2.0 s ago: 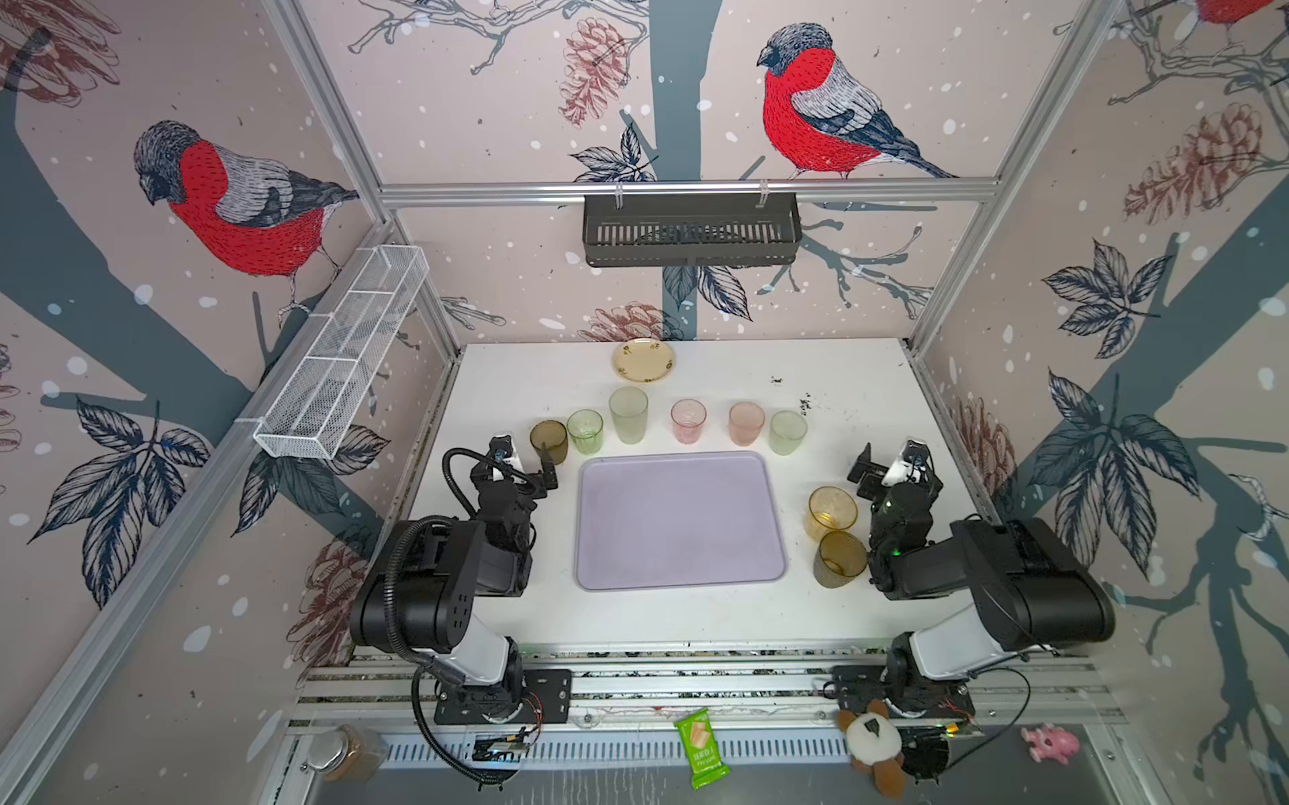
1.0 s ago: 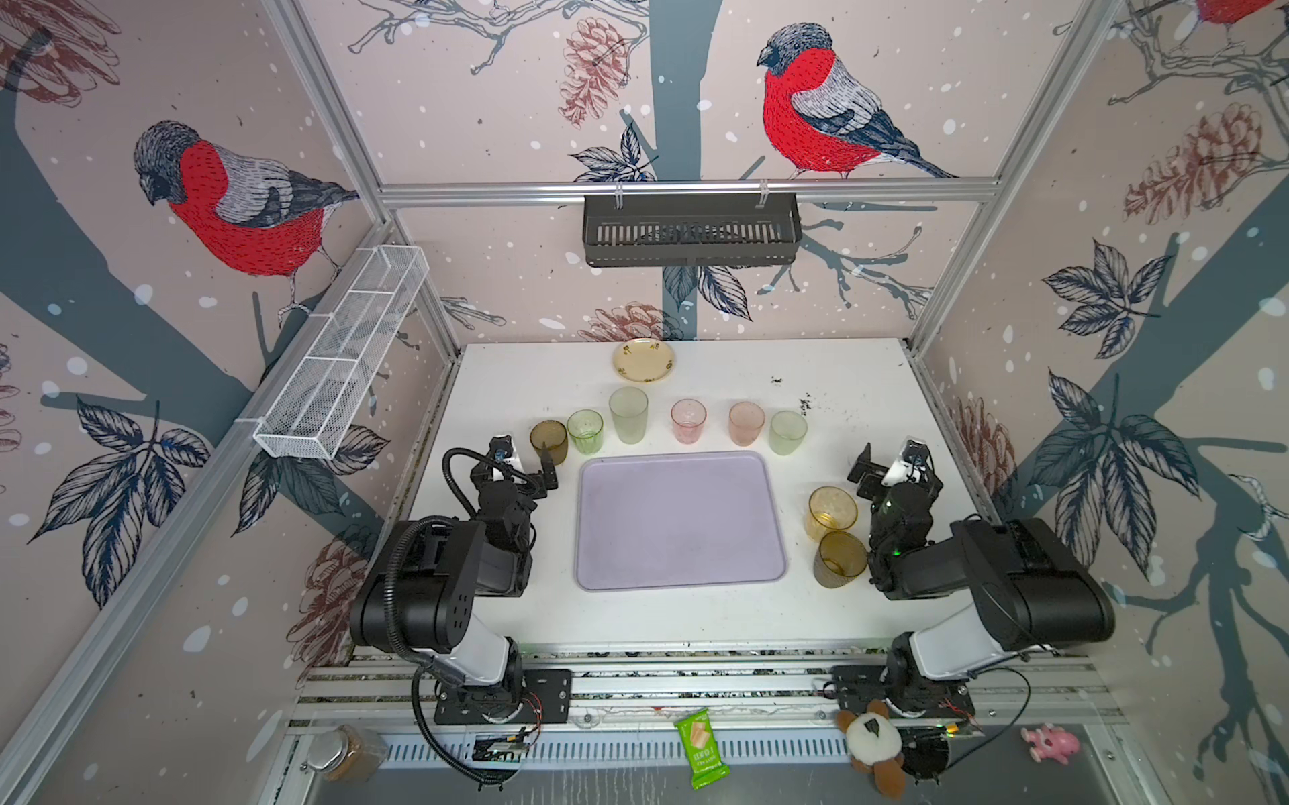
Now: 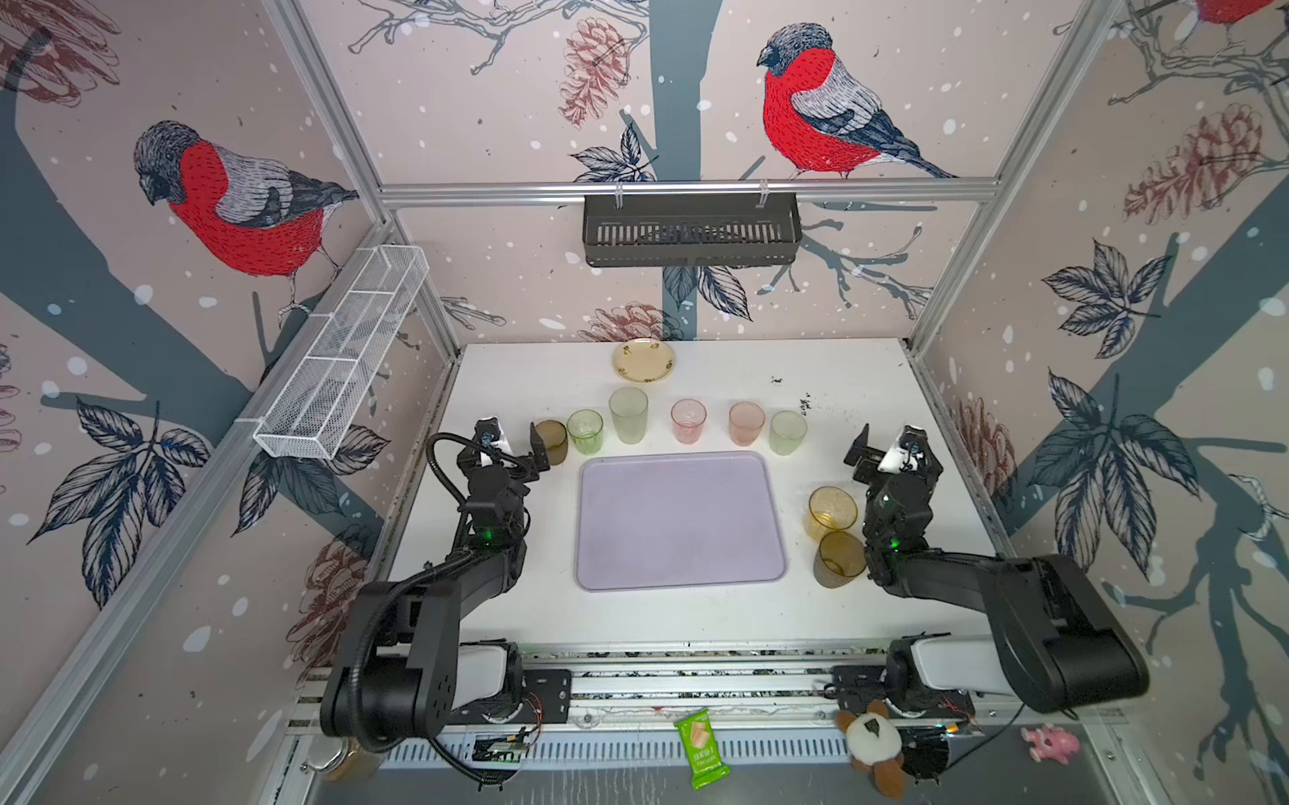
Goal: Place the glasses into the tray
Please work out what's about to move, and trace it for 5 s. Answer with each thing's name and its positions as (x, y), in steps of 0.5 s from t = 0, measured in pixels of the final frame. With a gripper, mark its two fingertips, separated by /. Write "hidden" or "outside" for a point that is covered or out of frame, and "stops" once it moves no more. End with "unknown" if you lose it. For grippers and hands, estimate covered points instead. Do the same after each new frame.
short brown glass: (550, 441) (550, 441) (550, 441) (550, 441) (550, 441) (551, 443) (550, 445) (544, 441) (560, 455) (589, 478) (599, 476)
robot's left gripper: (479, 435)/(531, 426) (492, 434)/(537, 411) (502, 426)/(543, 408) (502, 422)/(537, 410) (514, 450)/(544, 440) (523, 450)/(539, 445) (527, 448)/(535, 445) (523, 442)/(525, 441) (538, 456)/(541, 455) (576, 486)/(578, 486) (584, 478)/(586, 478)
robot's right gripper: (868, 427)/(922, 444) (843, 370)/(899, 388) (727, 399)/(781, 398) (666, 434)/(715, 418) (666, 438)/(714, 420) (669, 434)/(719, 416) (675, 429)/(726, 412) (682, 423)/(734, 408) (689, 420)/(741, 408) (692, 426)/(744, 417) (703, 428)/(755, 422)

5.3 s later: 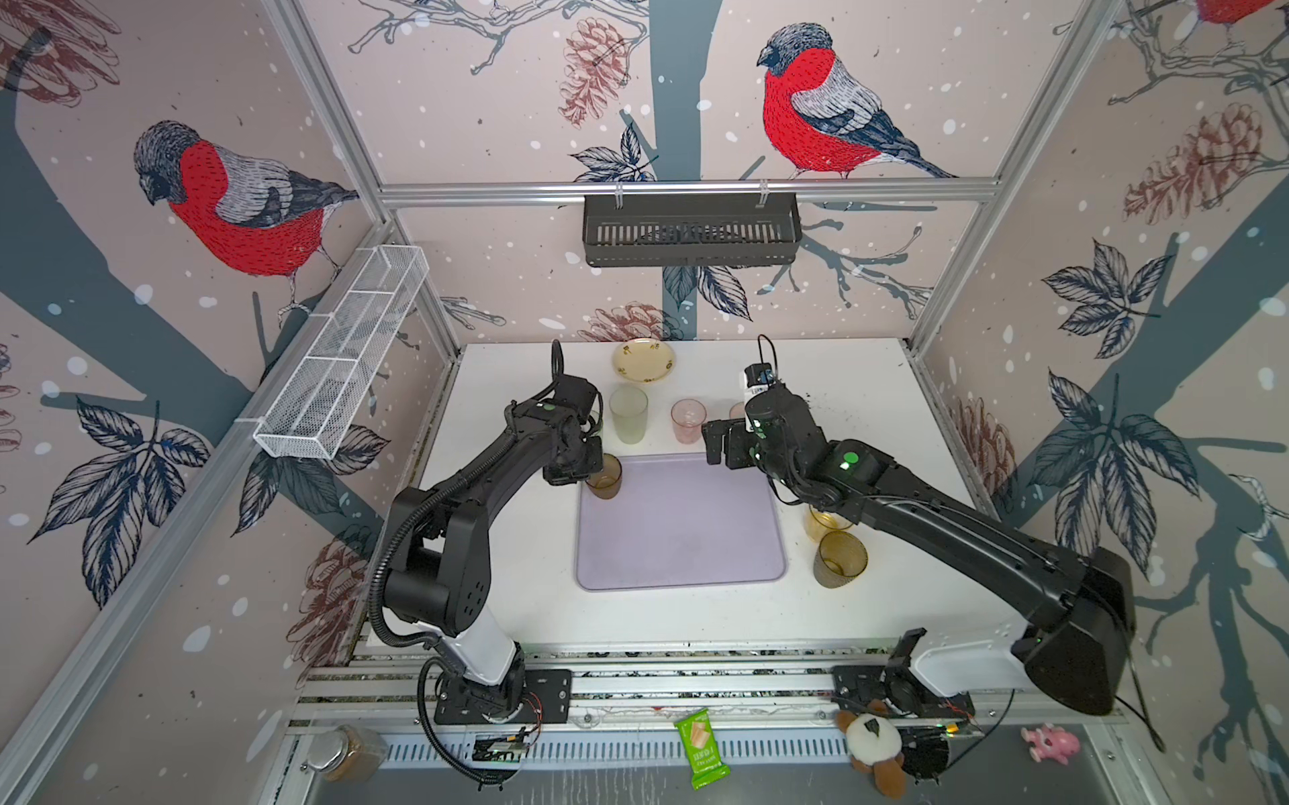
robot's left gripper: (584, 474)/(586, 473) (582, 477)/(584, 476) (572, 471)/(594, 469) (554, 440)/(591, 432) (545, 421)/(577, 412) (551, 426)/(577, 419) (557, 433)/(575, 428) (560, 434)/(572, 431) (564, 434)/(568, 433) (560, 426)/(562, 426) (543, 415)/(545, 415)
robot's right gripper: (704, 427)/(757, 421) (705, 426)/(758, 420) (709, 418)/(762, 413) (696, 424)/(748, 414) (635, 467)/(676, 432) (619, 491)/(657, 451) (622, 487)/(662, 451) (639, 471)/(682, 443) (646, 463)/(690, 437) (652, 458)/(697, 434) (674, 435)/(720, 422)

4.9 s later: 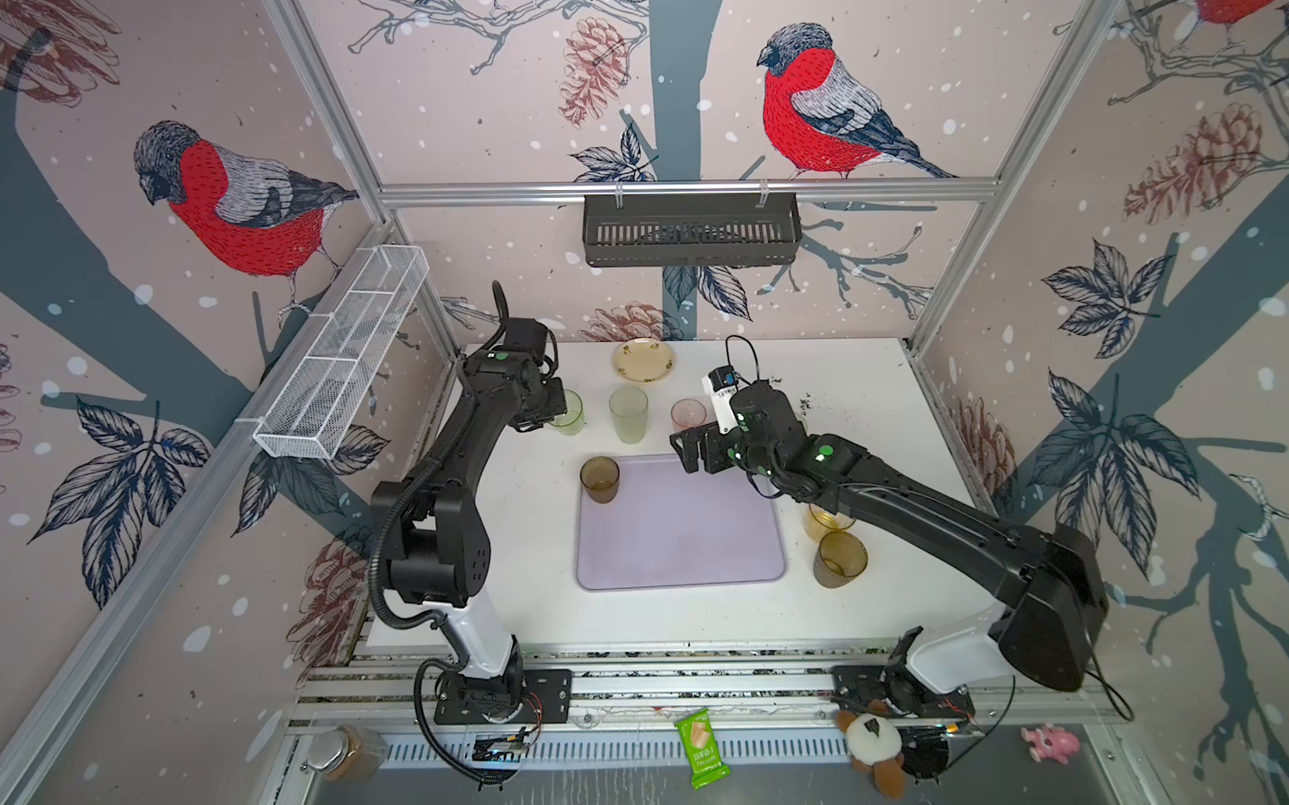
short green glass: (566, 413) (566, 445) (582, 505) (592, 527) (602, 537) stops
robot's left gripper: (545, 414)/(548, 413) (546, 451)/(549, 450) (563, 507)/(565, 507) (576, 534)/(579, 534) (582, 535)/(584, 535) (583, 533)/(585, 533) (575, 532)/(593, 531) (573, 488)/(610, 485) (606, 469)/(657, 470) (633, 454)/(682, 457) (641, 456)/(688, 460)
robot's right gripper: (672, 439)/(718, 425) (678, 430)/(724, 423) (677, 433)/(723, 427) (680, 431)/(726, 426) (682, 432)/(729, 427) (686, 430)/(733, 425) (697, 414)/(747, 411) (767, 402)/(821, 408) (829, 476)/(884, 494) (841, 540)/(889, 566) (844, 559)/(879, 581)

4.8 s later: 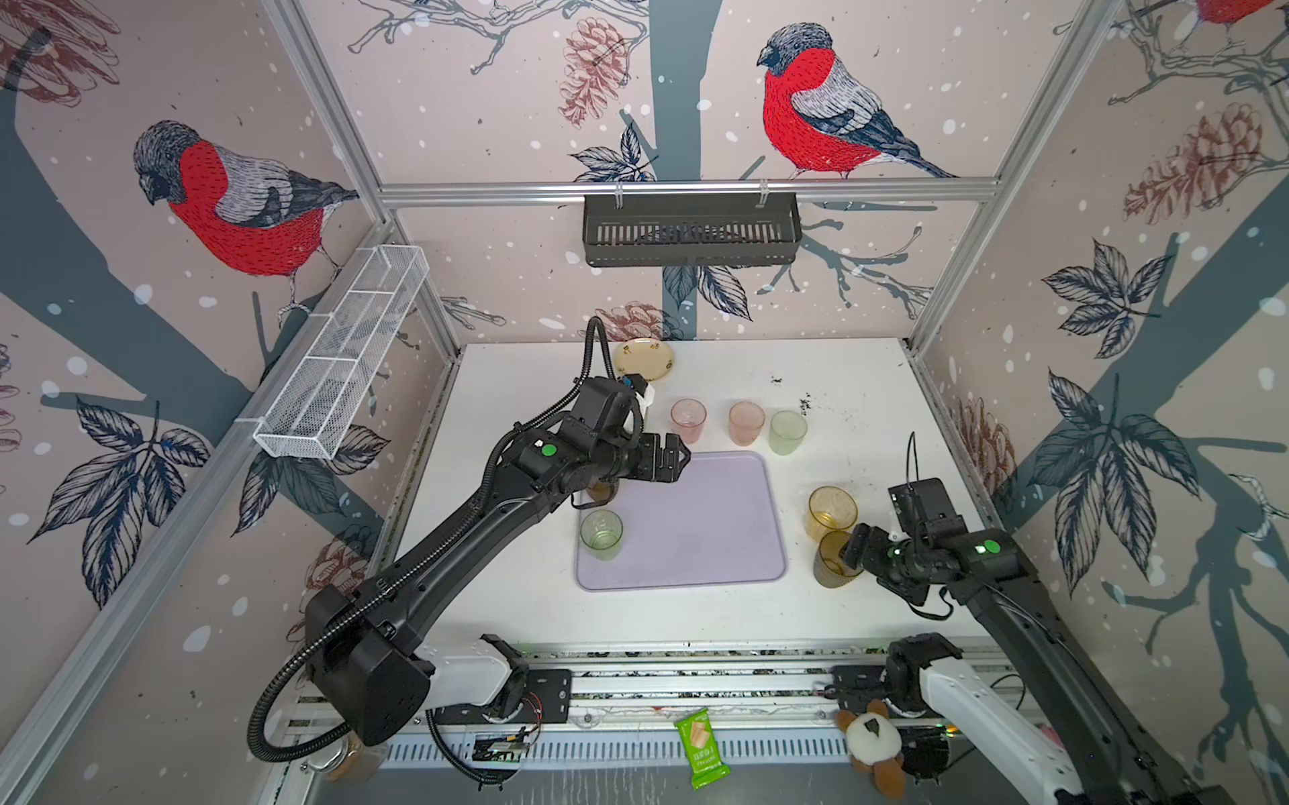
tall brown glass: (840, 559) (840, 559) (840, 559) (840, 559) (840, 559) (840, 559) (837, 554) (819, 542) (774, 512) (725, 472) (684, 447)
robot's left gripper: (642, 453)/(689, 457) (638, 460)/(685, 465) (632, 462)/(680, 468) (630, 461)/(677, 463) (630, 461)/(677, 463) (631, 450)/(679, 453) (621, 446)/(669, 444) (601, 445)/(648, 439) (585, 444)/(632, 435) (559, 448)/(605, 434) (534, 454)/(578, 434)
robot's right gripper: (841, 554)/(883, 578) (848, 563)/(874, 580) (854, 563)/(870, 574) (859, 563)/(869, 571) (861, 563)/(869, 568) (863, 563)/(868, 567) (866, 567)/(868, 569) (851, 555)/(853, 556) (795, 510)/(798, 510) (745, 461)/(747, 461) (702, 435)/(704, 435)

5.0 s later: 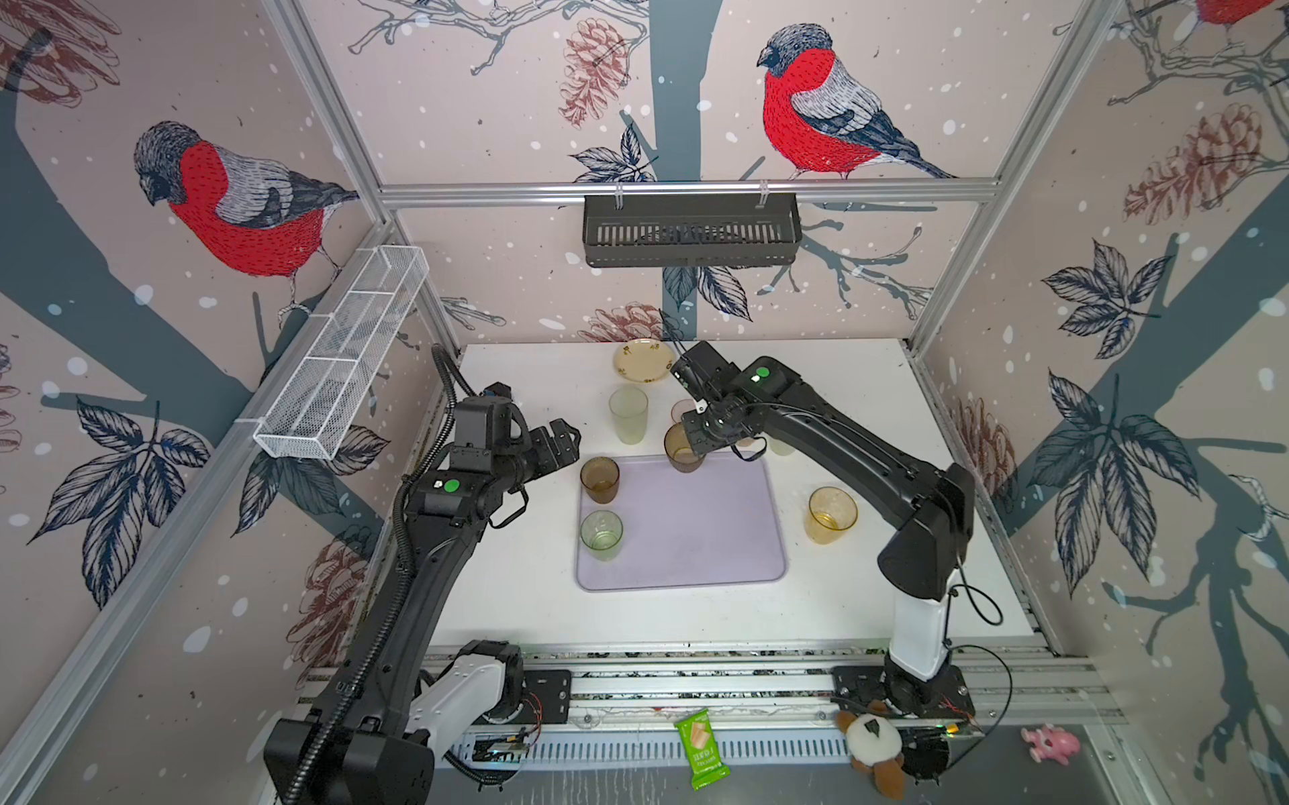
tall brown glass: (685, 447) (667, 456) (653, 464) (641, 469) stops
robot's left gripper: (534, 454)/(578, 434) (530, 469)/(573, 446) (521, 470)/(563, 445) (522, 469)/(565, 445) (521, 469)/(565, 446) (524, 467)/(567, 445) (531, 448)/(576, 429) (559, 416)/(601, 398) (590, 393)/(629, 377) (598, 411)/(633, 401) (609, 398)/(636, 391)
robot's right gripper: (705, 435)/(707, 435) (684, 442)/(685, 442) (665, 451)/(667, 451) (656, 456)/(658, 455) (656, 458)/(660, 456) (644, 453)/(667, 445) (640, 431)/(682, 420) (676, 418)/(722, 403) (704, 426)/(745, 409) (704, 421)/(743, 407) (711, 413)/(751, 401)

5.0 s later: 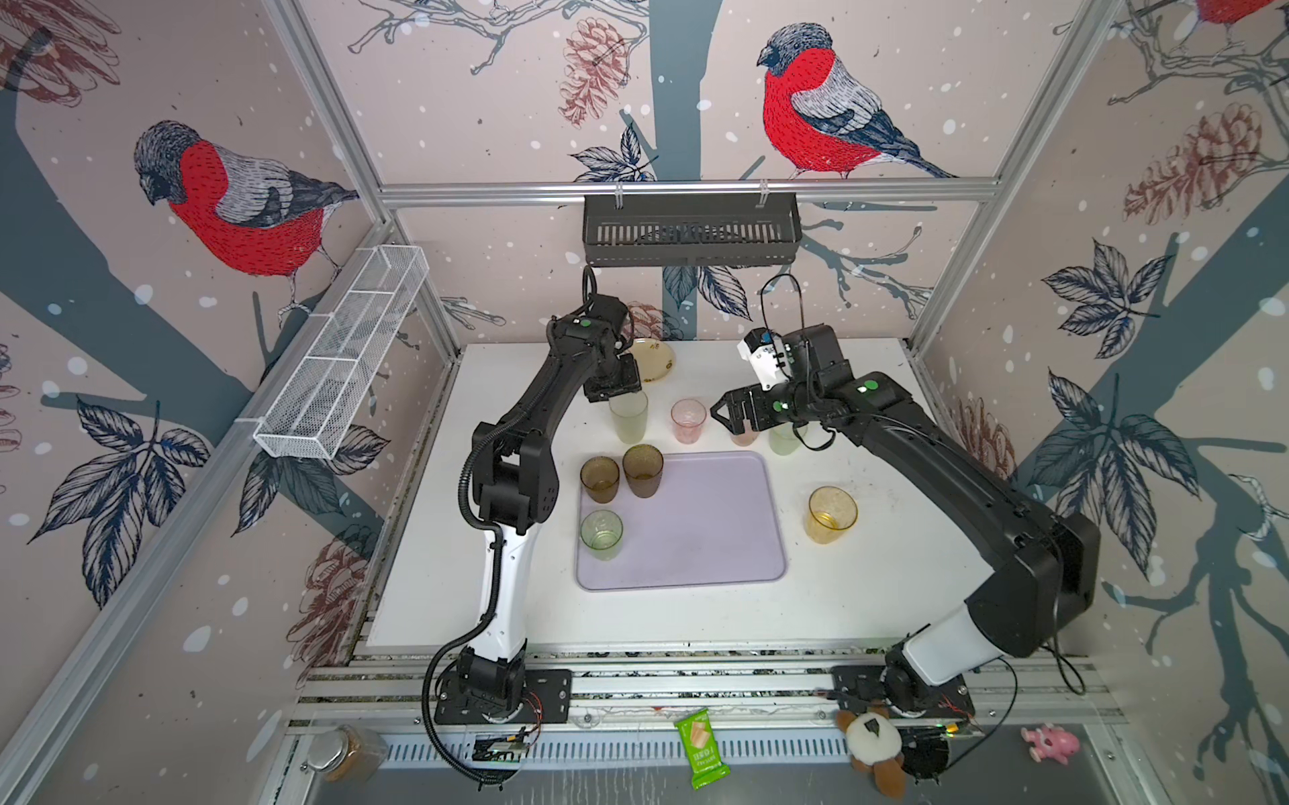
tall pale green glass: (628, 415) (628, 415) (628, 415) (631, 415) (632, 396) (644, 386) (675, 394) (677, 456) (677, 506) (669, 513) (661, 519)
robot's left gripper: (609, 396)/(636, 389) (606, 399)/(628, 394) (610, 405)/(623, 402) (612, 407)/(617, 406) (613, 398)/(615, 398) (615, 373)/(617, 372) (648, 391)/(650, 391) (656, 453)/(659, 453) (650, 504)/(652, 504) (638, 517)/(640, 517) (634, 516)/(636, 516)
robot's right gripper: (713, 412)/(753, 400) (723, 404)/(763, 395) (723, 403)/(764, 394) (725, 400)/(765, 391) (730, 399)/(771, 391) (738, 396)/(779, 390) (748, 397)/(789, 394) (772, 406)/(813, 409) stops

